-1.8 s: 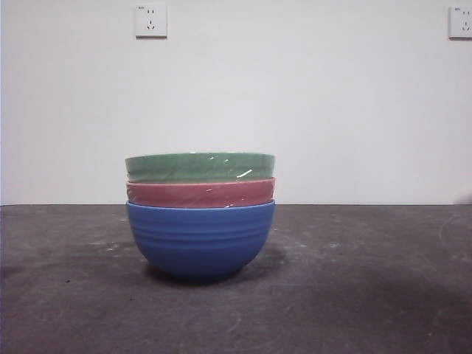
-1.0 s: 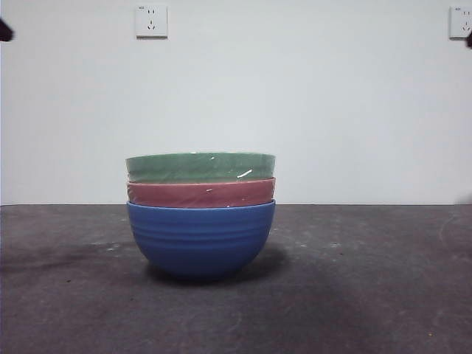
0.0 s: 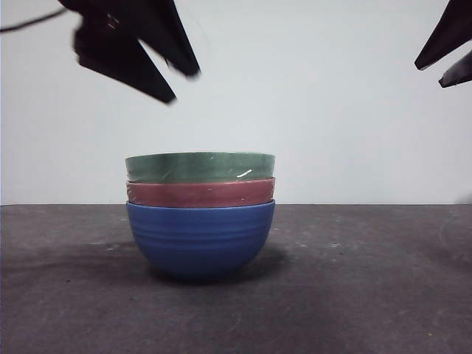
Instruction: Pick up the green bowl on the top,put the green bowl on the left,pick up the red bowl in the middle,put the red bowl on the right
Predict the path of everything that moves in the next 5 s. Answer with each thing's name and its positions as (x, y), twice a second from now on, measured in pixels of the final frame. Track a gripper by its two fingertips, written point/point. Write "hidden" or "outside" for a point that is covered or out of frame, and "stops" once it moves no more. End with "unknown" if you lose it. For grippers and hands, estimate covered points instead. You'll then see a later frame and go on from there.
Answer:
green bowl: (201, 194) (201, 194) (188, 192) (157, 89) (15, 106) (35, 215) (40, 239) stops
red bowl: (201, 218) (201, 218) (189, 216) (189, 217) (190, 218) (192, 218) (191, 218) (192, 218) (192, 218) (192, 218) (197, 190)
blue bowl: (201, 237) (201, 237) (190, 235) stops
left gripper: (195, 74)/(173, 100) (208, 151)/(186, 157) (205, 168)/(192, 164) (184, 57)/(175, 52) (43, 83)/(35, 77) (74, 198)/(67, 192) (120, 136)/(84, 145) outside outside outside outside
right gripper: (417, 67)/(441, 85) (417, 67)/(441, 85) (418, 67)/(442, 85) (418, 68)/(442, 85) (418, 69)/(442, 86) (419, 69)/(442, 86) (395, 50)/(416, 68) (256, 49)/(276, 69) (131, 151)/(158, 158) (139, 179)/(157, 179) (152, 164)/(163, 161)

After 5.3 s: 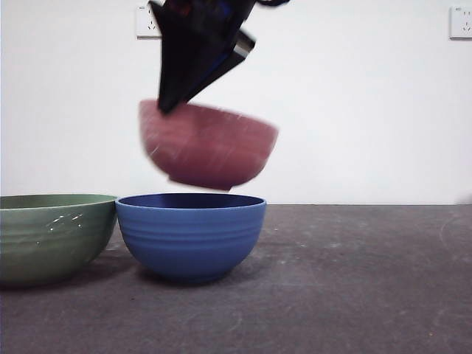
red bowl: (208, 145) (382, 138) (367, 219) (364, 236) stops
right gripper: (164, 111)/(173, 108) (334, 117)/(345, 111) (310, 196)/(326, 192) (367, 40)/(384, 42) outside outside outside outside outside outside outside

